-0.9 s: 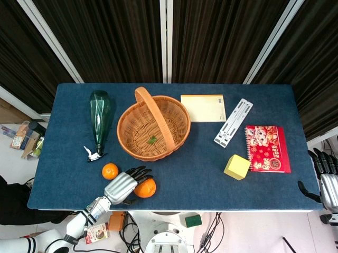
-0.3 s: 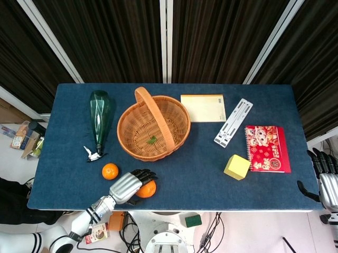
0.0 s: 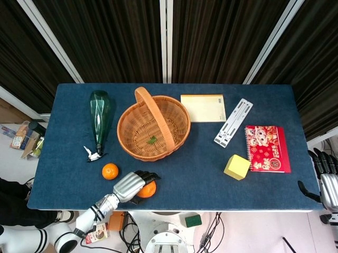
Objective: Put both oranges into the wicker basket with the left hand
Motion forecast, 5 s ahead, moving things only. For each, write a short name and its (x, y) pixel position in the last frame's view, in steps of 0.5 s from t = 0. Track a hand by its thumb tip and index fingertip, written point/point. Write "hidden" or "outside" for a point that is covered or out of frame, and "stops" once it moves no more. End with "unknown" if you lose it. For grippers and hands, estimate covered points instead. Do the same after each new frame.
large orange: (145, 188) (141, 185) (131, 166) (134, 135) (149, 131) (159, 119) (161, 114) stops
small orange: (110, 171) (110, 171) hidden (110, 171) (110, 171) (110, 171) (110, 171) (110, 171) (110, 171) (110, 172) (107, 164)
left robot hand: (145, 199)/(161, 178) (136, 197)/(153, 177) (130, 178)/(143, 157) (140, 145)/(145, 126) (154, 141)/(161, 120) (154, 142)/(160, 119) (121, 157)/(126, 132) (94, 181)/(102, 157) (108, 184)/(115, 160) (110, 183)/(117, 164) (109, 173)/(113, 155)

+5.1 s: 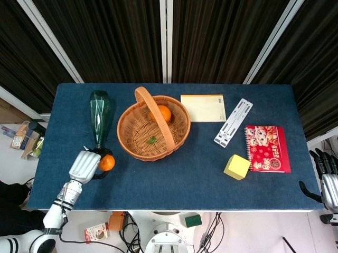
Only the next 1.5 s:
small orange: (106, 162) (124, 139) (145, 131) (147, 123)
left robot hand: (109, 171)/(112, 154) (126, 148)/(131, 129) (145, 141)/(151, 123) (145, 142)/(154, 118)

